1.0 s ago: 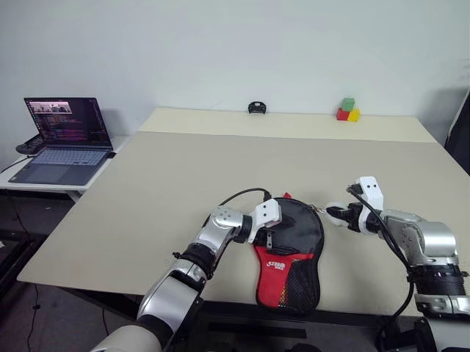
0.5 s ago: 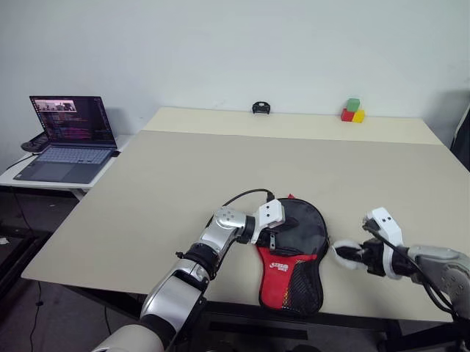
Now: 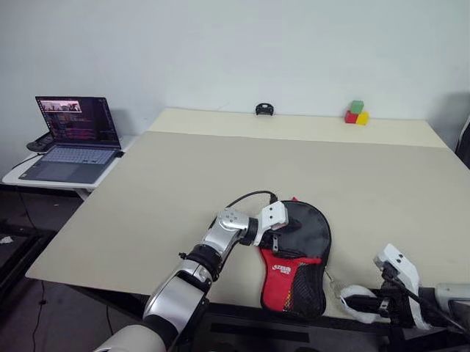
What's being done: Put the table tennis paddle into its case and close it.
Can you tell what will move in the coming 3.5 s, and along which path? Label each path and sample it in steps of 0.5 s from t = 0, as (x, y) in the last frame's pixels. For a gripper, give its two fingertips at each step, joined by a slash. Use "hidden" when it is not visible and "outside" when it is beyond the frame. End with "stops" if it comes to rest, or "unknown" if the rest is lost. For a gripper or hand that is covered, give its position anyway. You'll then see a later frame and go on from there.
white pom-pom zipper charm: (360, 303) (344, 345) (317, 343) (314, 342) (314, 341) hidden (334, 345) (323, 337)
left gripper: (302, 227)/(300, 223) (303, 228)/(300, 224) (304, 229)/(302, 225) (306, 230)/(304, 227) (311, 236)/(308, 227) (317, 257)/(311, 226) (309, 248)/(304, 217) (282, 230)/(278, 197)
right gripper: (345, 300)/(350, 297) (330, 351)/(334, 345) (303, 348)/(309, 341) (298, 347)/(307, 336) (303, 349)/(318, 322) (311, 322)/(325, 295) (319, 239)/(334, 216) (316, 214)/(332, 195)

